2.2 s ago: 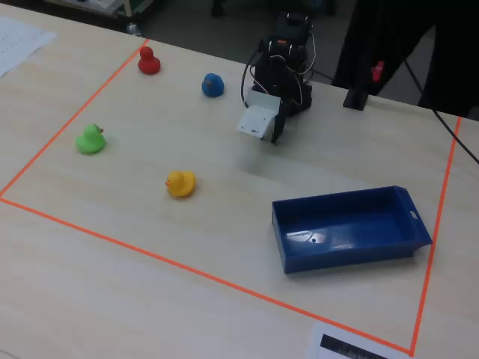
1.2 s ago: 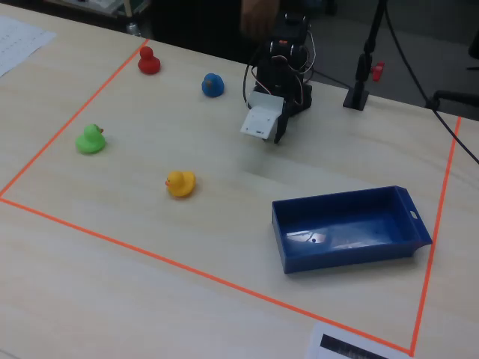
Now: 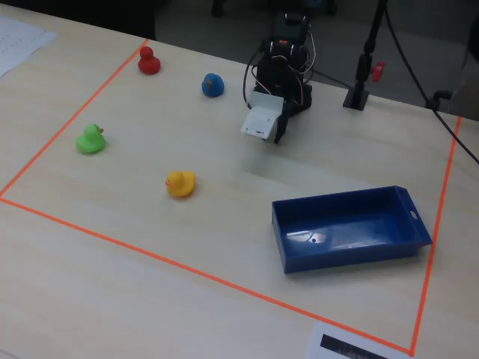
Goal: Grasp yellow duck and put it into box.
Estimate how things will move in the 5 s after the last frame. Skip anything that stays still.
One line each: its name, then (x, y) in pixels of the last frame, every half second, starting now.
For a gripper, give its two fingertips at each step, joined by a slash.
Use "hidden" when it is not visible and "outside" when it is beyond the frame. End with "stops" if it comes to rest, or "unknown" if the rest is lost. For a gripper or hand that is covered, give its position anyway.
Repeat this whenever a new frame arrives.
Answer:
yellow rubber duck: (180, 183) (180, 183) (180, 183) (180, 183) (179, 183) (174, 184) (169, 184) (169, 181) (171, 173) (187, 159) (273, 137)
gripper: (266, 141)/(272, 143) (261, 140)/(266, 142) (262, 141)/(262, 141) (253, 141)/(253, 141) (197, 152)/(209, 159) (181, 170)/(190, 179) (161, 179)/(169, 188) (161, 180)/(167, 191) (158, 186)/(160, 189) (170, 174)/(172, 176) (271, 143)/(274, 144)

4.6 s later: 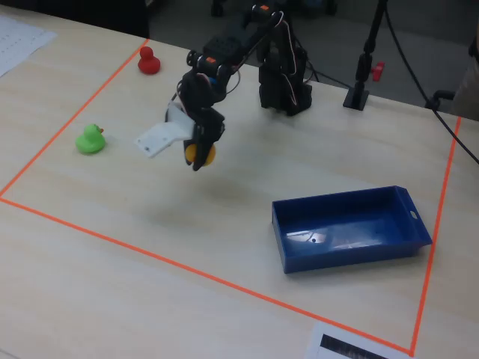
yellow rubber duck: (200, 153) (291, 132) (354, 149) (355, 199) (343, 222) stops
gripper: (186, 169)/(188, 171) (289, 140)/(292, 141) (355, 160)/(359, 160) (358, 222)/(363, 222) (334, 245)/(352, 247) (306, 215)/(313, 216) (252, 144)/(252, 144) (260, 144)/(260, 144) (264, 141)/(264, 141) stops

